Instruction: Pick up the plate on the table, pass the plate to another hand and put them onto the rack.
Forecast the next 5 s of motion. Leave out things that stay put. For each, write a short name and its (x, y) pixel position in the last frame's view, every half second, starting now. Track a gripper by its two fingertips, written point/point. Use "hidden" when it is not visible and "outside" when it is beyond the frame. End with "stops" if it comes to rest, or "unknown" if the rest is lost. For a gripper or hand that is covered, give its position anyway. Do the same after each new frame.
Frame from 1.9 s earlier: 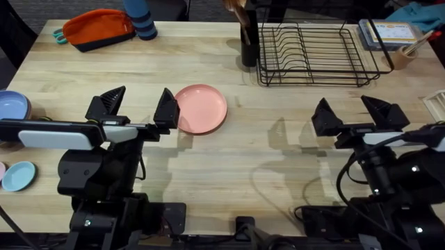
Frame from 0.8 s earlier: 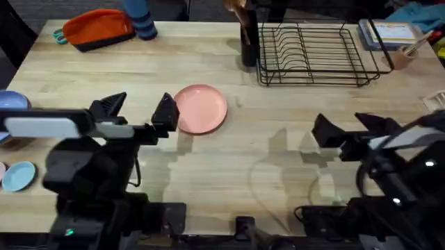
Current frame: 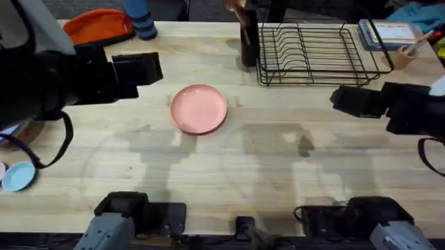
pink plate: (199, 109) (199, 109) (199, 109) (199, 109) (199, 109) (197, 109) (194, 109) (192, 108) (191, 106) (191, 103) (207, 81)
robot's left gripper: (98, 69)/(147, 65) (103, 71)/(150, 66) (121, 81)/(161, 77) (131, 89)/(168, 86) (138, 98)/(172, 95) (145, 98)/(176, 95) (151, 109)/(180, 107) (161, 108)/(175, 106) (169, 106)/(169, 106) (166, 94)/(166, 94) (173, 73)/(174, 73)
robot's right gripper: (336, 90)/(373, 95) (336, 89)/(373, 94) (336, 89)/(373, 94) (336, 89)/(373, 94) (336, 89)/(373, 94) (336, 89)/(373, 94) (336, 89)/(373, 94) (336, 89)/(373, 94) (337, 87)/(374, 91) (340, 82)/(377, 87) (345, 81)/(385, 87)

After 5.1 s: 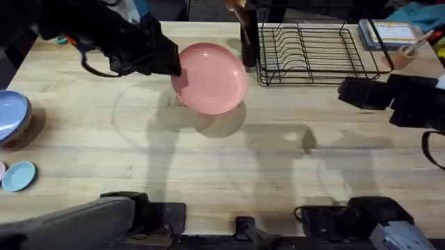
pink plate: (209, 78) (216, 76) (216, 76) (216, 76) (216, 77) (214, 77) (217, 83) (248, 62) (297, 24) (324, 5) (322, 2)
robot's left gripper: (176, 69)/(176, 69) (179, 66)/(179, 66) (179, 67)/(179, 67) (179, 67)/(179, 67) (179, 67)/(179, 67) (178, 67)/(178, 67) (164, 74)/(197, 58) (152, 61)/(187, 47) (144, 48)/(182, 34) stops
robot's right gripper: (345, 81)/(385, 87) (346, 54)/(372, 75) (303, 57)/(323, 73) (238, 66)/(265, 76) (236, 65)/(260, 74) (249, 70)/(249, 70) (249, 70)/(249, 70) (261, 62)/(261, 62) outside outside outside

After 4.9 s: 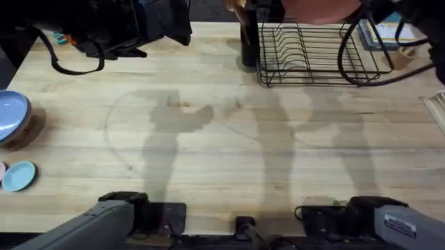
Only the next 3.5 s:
pink plate: (321, 0) (324, 8) (311, 29) (307, 37) (307, 42) (302, 53) stops
robot's right gripper: outside outside (332, 2)/(332, 2) (329, 9)/(329, 9) (324, 17)/(324, 17) (317, 28)/(317, 28) (306, 48)/(327, 13) (316, 39)/(342, 5)

